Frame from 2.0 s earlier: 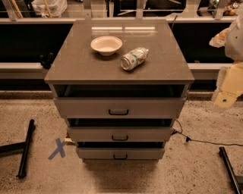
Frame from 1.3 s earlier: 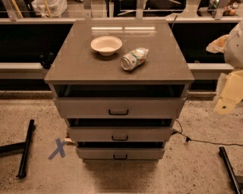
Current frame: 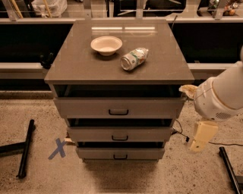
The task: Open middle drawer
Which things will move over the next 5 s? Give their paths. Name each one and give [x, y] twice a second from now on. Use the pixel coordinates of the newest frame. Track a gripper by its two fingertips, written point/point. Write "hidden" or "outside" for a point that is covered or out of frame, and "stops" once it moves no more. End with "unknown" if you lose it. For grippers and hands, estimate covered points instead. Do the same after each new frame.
robot gripper: [180, 89]/[193, 152] [176, 102]/[190, 159] [173, 116]/[187, 166] [170, 125]/[183, 170] [166, 125]/[178, 169] [157, 123]/[167, 164] [149, 122]/[157, 160] [146, 124]/[152, 156] [147, 126]/[148, 150] [148, 130]/[149, 148] [148, 133]/[149, 146]

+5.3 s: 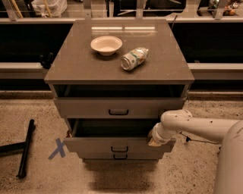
gray drawer with black handle: [120, 136] [120, 136] [120, 136] [120, 136] [120, 136] [120, 136] [120, 140] [120, 145] [120, 145] [120, 146] [120, 148]
robot gripper: [149, 136]/[149, 144] [149, 136]/[149, 147] [148, 136]/[149, 150] [149, 132]/[151, 157] [149, 128]/[153, 163] [148, 132]/[152, 165] [149, 141]/[152, 163] [149, 150]/[152, 161] [150, 152]/[151, 164] [150, 153]/[152, 165] [151, 156]/[152, 169]

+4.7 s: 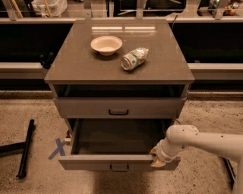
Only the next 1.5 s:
robot gripper: [150, 153]/[152, 166] [151, 157]/[152, 170] [152, 156]/[156, 178] [154, 151]/[160, 186]

